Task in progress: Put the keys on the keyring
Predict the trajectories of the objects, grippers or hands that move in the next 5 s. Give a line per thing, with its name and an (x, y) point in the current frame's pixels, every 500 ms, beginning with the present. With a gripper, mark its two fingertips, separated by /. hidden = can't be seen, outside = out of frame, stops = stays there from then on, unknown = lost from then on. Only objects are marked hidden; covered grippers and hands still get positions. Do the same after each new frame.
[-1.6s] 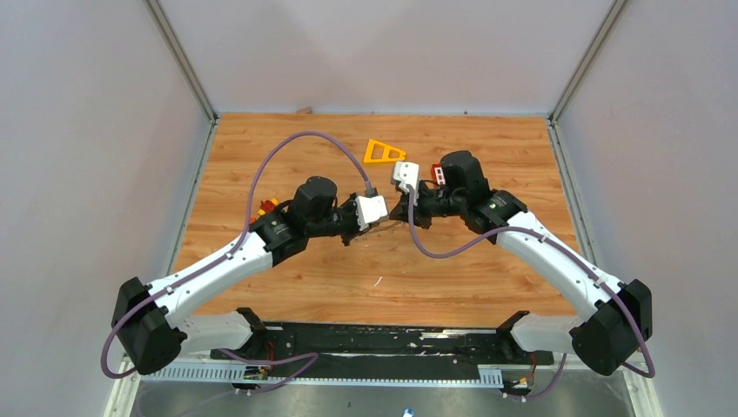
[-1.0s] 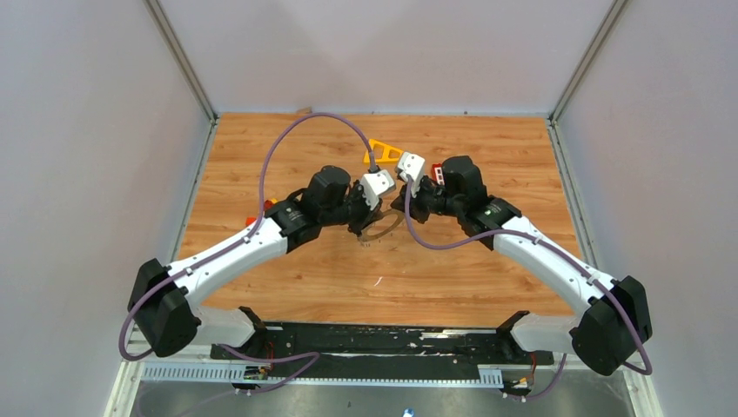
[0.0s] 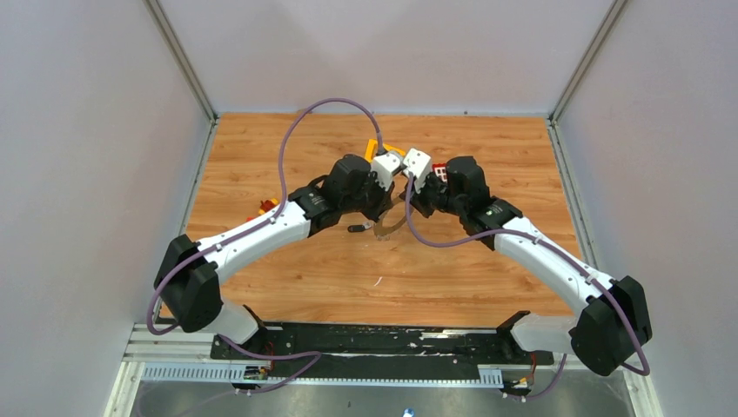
large metal keyring with keys: (391, 218) (388, 227) (386, 237) stops
robot's left gripper: (393, 205)/(393, 205) (383, 208)/(388, 218) (384, 205)/(386, 223) (391, 220)/(391, 229) (394, 224)/(394, 224) (390, 218)/(390, 218) stops
robot's right gripper: (401, 195)/(401, 195) (401, 199)/(402, 198) (396, 213)/(396, 212) (394, 225)/(394, 224) (395, 224)/(395, 223) (400, 220)/(403, 206) (399, 222)/(400, 210) (402, 224)/(403, 211) (401, 229)/(400, 216) (393, 230)/(393, 219) (392, 226)/(391, 222)

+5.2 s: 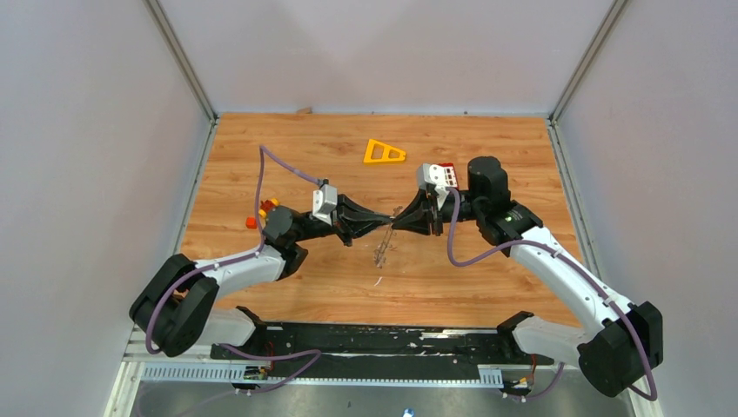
robot's right gripper: (391, 225)/(391, 222) (392, 222)/(392, 221) (396, 222)/(396, 221) (400, 226)/(400, 225) (400, 226)/(400, 225) (400, 226)/(400, 225) (404, 228)/(406, 220) (405, 228)/(407, 217) (400, 230)/(401, 220) stops

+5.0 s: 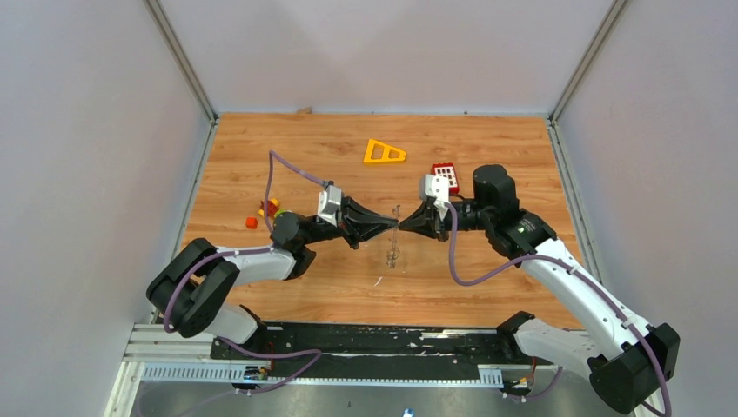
large metal keyring with keys: (394, 236) (402, 237) (405, 240) (406, 245) (403, 244) (399, 242) (401, 245) (400, 247) stops
robot's right gripper: (399, 226)/(399, 225) (403, 223)/(403, 222) (407, 227)/(407, 226) (407, 227)/(407, 225) (406, 226)/(406, 225) (409, 228)/(410, 220) (409, 236)/(411, 223) (401, 236)/(401, 228) (406, 235)/(406, 227) (404, 240)/(404, 232) (401, 241)/(401, 233)

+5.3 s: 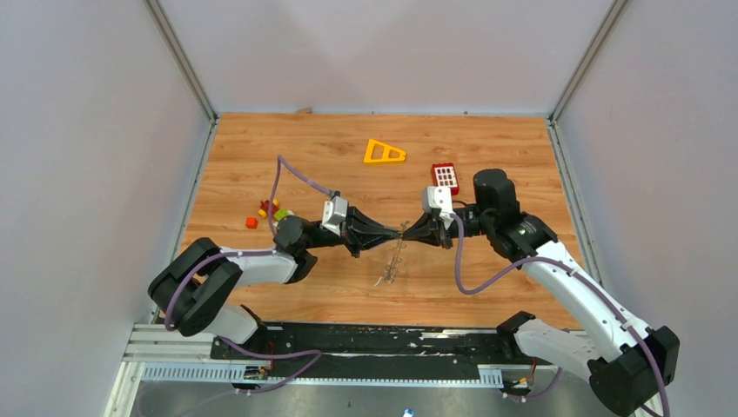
robot's left gripper: (401, 234)/(401, 234) (401, 233)/(401, 236) (402, 216)/(402, 233) (400, 226)/(400, 234) (402, 231)/(402, 233) stops
robot's right gripper: (401, 237)/(401, 236) (403, 237)/(403, 235) (404, 233)/(404, 232) (406, 233)/(406, 231) (407, 233)/(407, 231) (407, 233)/(407, 232) (410, 234)/(411, 221) (416, 237)/(417, 226) (407, 242)/(407, 231) (404, 237)/(404, 233) (406, 235)/(406, 234)

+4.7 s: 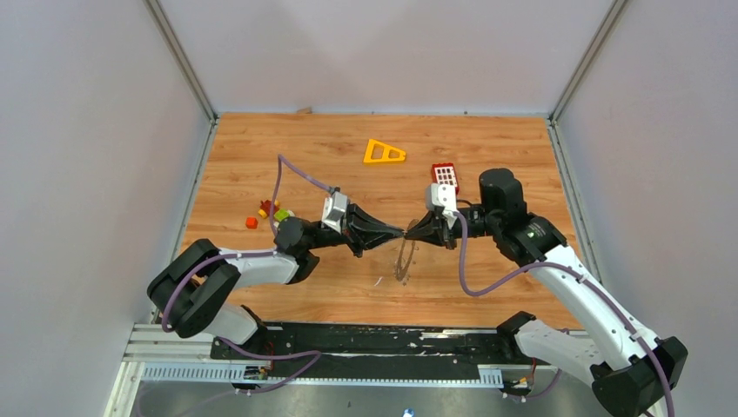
robot's right gripper: (405, 236)/(405, 234) (409, 235)/(409, 234) (413, 231)/(413, 229) (413, 231)/(413, 230) (415, 234)/(415, 233) (412, 236)/(412, 235) (411, 236)/(411, 235) (418, 245)/(419, 231) (411, 243)/(411, 232) (407, 238)/(407, 237) (411, 235)/(411, 234)

